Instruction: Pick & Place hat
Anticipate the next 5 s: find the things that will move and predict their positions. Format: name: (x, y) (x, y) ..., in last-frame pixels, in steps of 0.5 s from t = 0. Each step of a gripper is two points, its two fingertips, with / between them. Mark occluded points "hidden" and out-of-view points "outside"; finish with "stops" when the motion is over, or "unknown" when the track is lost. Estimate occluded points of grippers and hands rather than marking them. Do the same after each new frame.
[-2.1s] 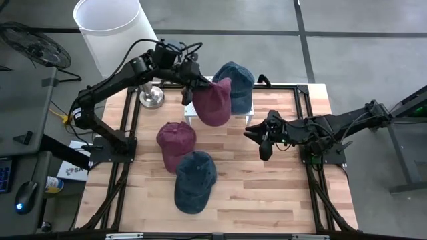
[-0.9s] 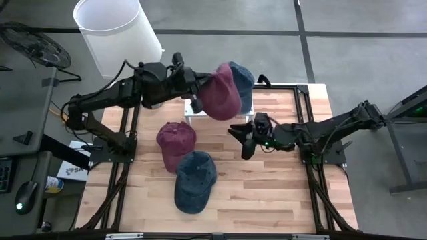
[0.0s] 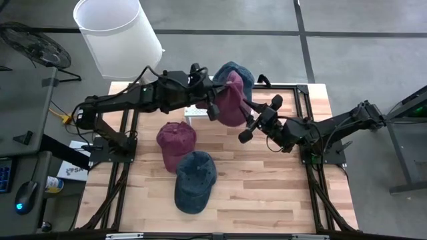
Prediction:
maroon baseball cap: (225, 99) (215, 101) (207, 102) (204, 99) (202, 97) (201, 95) (201, 93) stops
robot's left gripper: (228, 85)/(228, 85) (226, 92)/(226, 92) (214, 91)/(214, 91) (208, 83)/(208, 83) (205, 82)/(205, 82) (204, 77)/(204, 77) (204, 72)/(204, 72) stops
robot's right gripper: (238, 105)/(242, 100) (242, 106)/(247, 101) (242, 118)/(247, 111) (240, 122)/(246, 116) stops

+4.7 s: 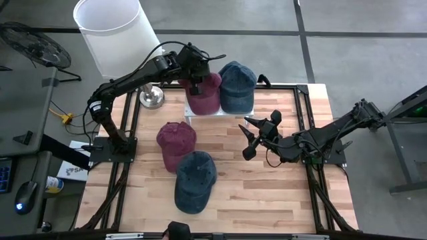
robot's left gripper: (202, 70)/(203, 74) (202, 70)/(203, 75) (200, 67)/(202, 78) (198, 65)/(201, 75) (196, 69)/(200, 79) (189, 91)/(193, 102) (177, 108)/(181, 118) (179, 113)/(183, 124) (182, 130)/(186, 139) (164, 125)/(170, 131) (162, 124)/(169, 125)
robot's right gripper: (239, 125)/(244, 119) (239, 125)/(244, 119) (239, 125)/(244, 119) (239, 125)/(244, 119) (239, 126)/(243, 119) (237, 128)/(242, 122) (237, 130)/(241, 123) (236, 132)/(240, 126) stops

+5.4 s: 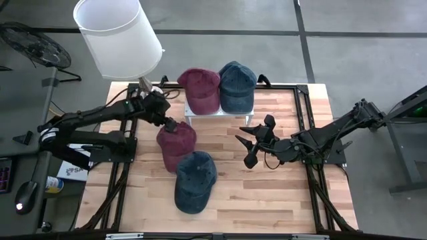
robot's left gripper: (171, 122)/(177, 126) (174, 126)/(177, 132) (175, 130)/(177, 135) (175, 132)/(177, 136) (176, 134)/(176, 135) (175, 131)/(175, 131) (171, 127)/(172, 128) (167, 129)/(168, 130) (165, 129)/(165, 130) (166, 138)/(166, 139) (163, 137)/(163, 138)

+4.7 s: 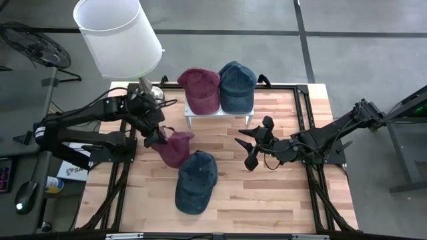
maroon baseball cap: (171, 147) (175, 144) (185, 142) (194, 141) (204, 139) (204, 140) (205, 141) (205, 142) (207, 143) (211, 138) (216, 136)
robot's left gripper: (166, 141)/(166, 142) (164, 134)/(164, 135) (183, 133)/(183, 135) (197, 131)/(197, 133) (199, 130)/(199, 132) (200, 129)/(200, 132) (200, 130)/(200, 132) (199, 130)/(199, 132) (200, 128)/(199, 133) (198, 120)/(198, 127) (192, 106)/(193, 114)
robot's right gripper: (235, 139)/(238, 132) (235, 139)/(238, 132) (228, 144)/(230, 136) (227, 135)/(228, 127) (216, 136)/(216, 124) (205, 136)/(204, 125) (203, 138)/(203, 127) (204, 135)/(205, 130) (205, 135)/(205, 134) (206, 130)/(206, 130) (216, 124)/(216, 124)

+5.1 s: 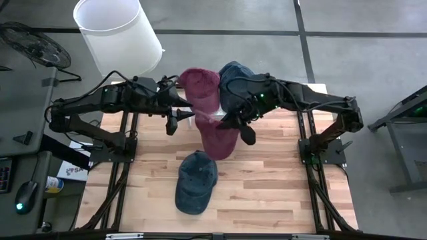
maroon baseball cap: (217, 135) (222, 141) (226, 136) (227, 134) (224, 139) (223, 146) (222, 154) (221, 155) (218, 154) (214, 147) (207, 137)
robot's left gripper: (193, 105)/(195, 113) (195, 107)/(196, 115) (196, 106)/(197, 114) (202, 105)/(203, 113) (206, 110)/(206, 119) (208, 117)/(207, 126) (209, 129)/(206, 138) (211, 140)/(206, 147) (209, 144)/(209, 144) (210, 142)/(210, 142) (215, 124)/(215, 124)
robot's right gripper: (217, 127)/(217, 127) (218, 129)/(218, 129) (227, 119)/(227, 119) (227, 121)/(227, 121) (220, 128)/(220, 128) (221, 137)/(221, 137) (224, 146)/(224, 146) (223, 146)/(223, 146) (223, 145)/(223, 145) (220, 131)/(220, 129) (226, 118)/(226, 110)

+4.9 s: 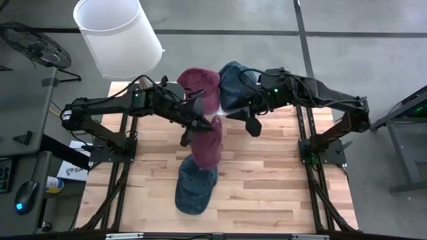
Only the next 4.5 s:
maroon baseball cap: (206, 143) (211, 114) (210, 118) (210, 122) (209, 127) (207, 138) (207, 138) (207, 140) stops
robot's left gripper: (214, 129)/(214, 129) (216, 119)/(216, 119) (216, 118)/(216, 118) (215, 120)/(215, 120) (213, 124)/(213, 124) (212, 129)/(212, 129) stops
robot's right gripper: (226, 118)/(226, 111) (224, 115)/(227, 107) (219, 117)/(224, 107) (216, 120)/(222, 109) (214, 123)/(218, 112) (216, 127)/(218, 116) (217, 128)/(217, 119) (217, 130)/(215, 118) (216, 132)/(213, 121) (216, 134)/(213, 125)

